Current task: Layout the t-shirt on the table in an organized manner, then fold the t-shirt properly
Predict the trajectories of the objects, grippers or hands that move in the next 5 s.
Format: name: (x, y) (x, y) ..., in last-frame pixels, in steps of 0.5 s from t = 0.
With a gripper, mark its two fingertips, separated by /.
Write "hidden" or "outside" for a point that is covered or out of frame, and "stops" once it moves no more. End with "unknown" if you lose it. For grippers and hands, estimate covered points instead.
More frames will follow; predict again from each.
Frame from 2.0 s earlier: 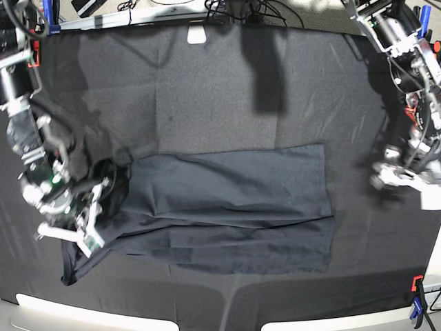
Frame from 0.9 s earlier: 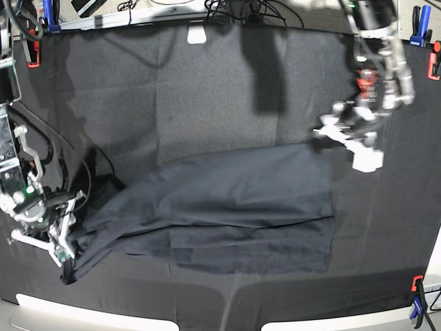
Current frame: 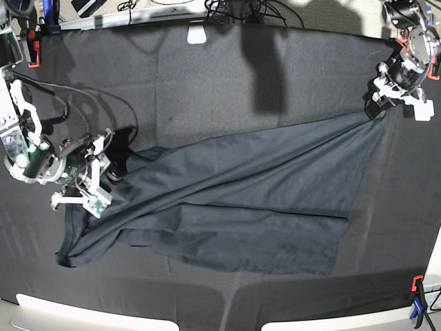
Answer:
robot's right gripper: (120, 175)/(112, 187) (114, 184)/(104, 196) (120, 155)/(112, 166) (138, 201)/(129, 207) (159, 247)/(150, 252) (140, 236)/(132, 240) (130, 156)/(122, 160) (143, 177)/(135, 180) (129, 196)/(120, 199) (121, 241)/(112, 243) (129, 198)/(120, 200)

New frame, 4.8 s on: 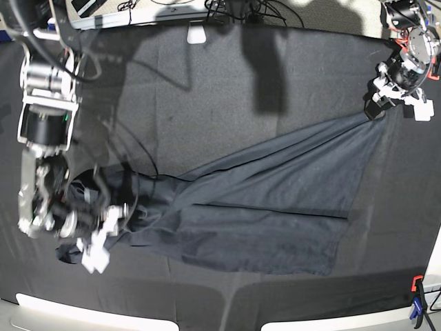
dark grey t-shirt: (233, 206) (233, 206) (233, 206) (232, 206) (231, 201) (226, 182) (223, 171) stops
robot's left gripper: (372, 119)/(372, 119) (372, 119)/(372, 119) (372, 119)/(372, 119) (372, 119)/(372, 119) (376, 118)/(376, 118) (390, 101)/(390, 101) (390, 96)/(389, 96) (390, 97)/(390, 97) (390, 100)/(390, 100) stops
robot's right gripper: (130, 218)/(121, 220) (112, 193)/(103, 196) (119, 213)/(107, 216) (122, 218)/(121, 218) (83, 225)/(83, 225) (63, 159)/(62, 159) (57, 83)/(57, 83) (83, 120)/(80, 122) (133, 129)/(126, 137) (134, 106)/(130, 117) (124, 108)/(121, 120)

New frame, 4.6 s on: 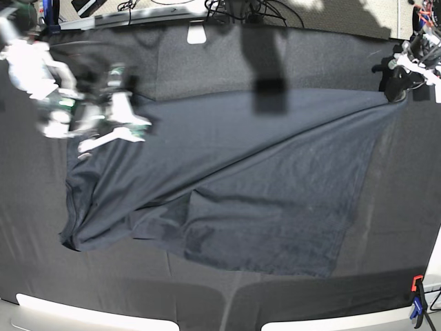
dark grey t-shirt: (223, 170) (223, 170) (223, 170) (223, 170) (223, 170) (223, 170) (223, 170) (221, 170) (218, 161) (215, 153) (214, 152)
robot's left gripper: (392, 102)/(392, 103) (391, 102)/(391, 102) (391, 102)/(390, 102) (391, 102)/(390, 102) (391, 102)/(390, 102) (391, 102)/(390, 102) (391, 102)/(390, 102) (391, 102)/(390, 102) (385, 93)/(385, 93) (387, 78)/(381, 78) (397, 100)/(382, 98)
robot's right gripper: (124, 111)/(121, 123) (124, 92)/(122, 104) (106, 68)/(103, 80) (91, 77)/(88, 88) (102, 72)/(99, 82) (100, 86)/(97, 94) (98, 97)/(96, 103) (91, 108)/(91, 109) (80, 59)/(80, 60) (77, 55)/(77, 56) (86, 102)/(84, 113)

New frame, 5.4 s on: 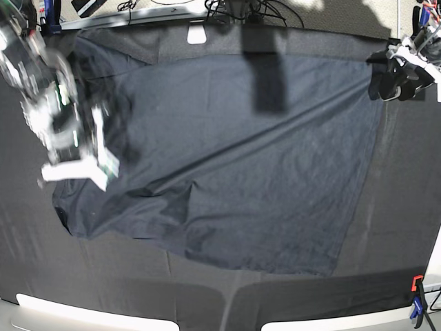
dark grey t-shirt: (214, 152) (214, 152) (214, 152) (214, 152) (214, 152) (214, 152) (216, 152) (224, 152) (226, 151) stops
robot's right gripper: (97, 167)/(90, 174) (102, 246)/(93, 250) (61, 257)/(52, 257) (62, 232)/(46, 234) (71, 207)/(55, 208) (65, 206)/(64, 206) (96, 210)/(96, 211) (147, 169)/(146, 169) (175, 127)/(170, 133) (148, 195)/(131, 206) (115, 213)/(101, 212)

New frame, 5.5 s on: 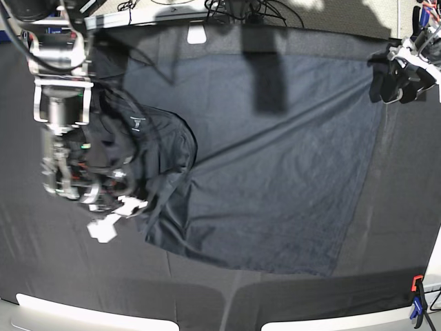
dark grey t-shirt: (230, 150) (238, 151) (238, 150) (241, 148) (243, 148) (243, 148) (243, 149) (243, 150) (227, 167) (208, 188) (208, 188)
robot's right gripper: (150, 208)/(145, 207) (175, 242)/(173, 243) (200, 214)/(189, 223) (230, 194)/(221, 204) (258, 179)/(249, 188) (183, 218)/(174, 221) (168, 195)/(160, 195) (201, 203)/(194, 203) (161, 247)/(160, 247) (109, 265)/(109, 265) (114, 268)/(101, 273)

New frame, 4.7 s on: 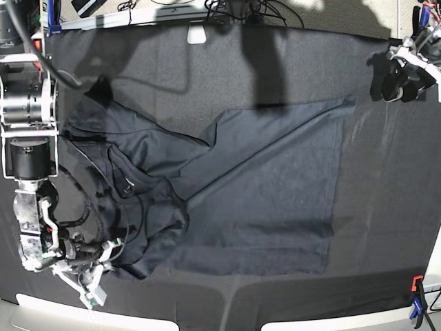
dark grey t-shirt: (208, 188) (208, 188) (208, 188) (208, 188) (208, 188) (208, 188) (217, 182) (234, 167) (246, 154) (248, 150) (248, 150)
robot's left gripper: (401, 102)/(386, 100) (401, 102)/(386, 100) (401, 101)/(385, 99) (409, 120)/(394, 121) (361, 117)/(348, 119) (347, 108)/(337, 109) (352, 117)/(351, 117) (390, 85)/(389, 85) (397, 63)/(397, 63) (398, 58)/(397, 58) (398, 58)/(398, 58)
robot's right gripper: (116, 262)/(109, 266) (103, 273)/(89, 277) (111, 241)/(99, 240) (66, 235)/(58, 233) (27, 209)/(21, 206) (21, 225)/(16, 222) (22, 223)/(16, 219) (22, 228)/(16, 225) (74, 229)/(67, 228) (158, 201)/(150, 205) (226, 140)/(220, 148)

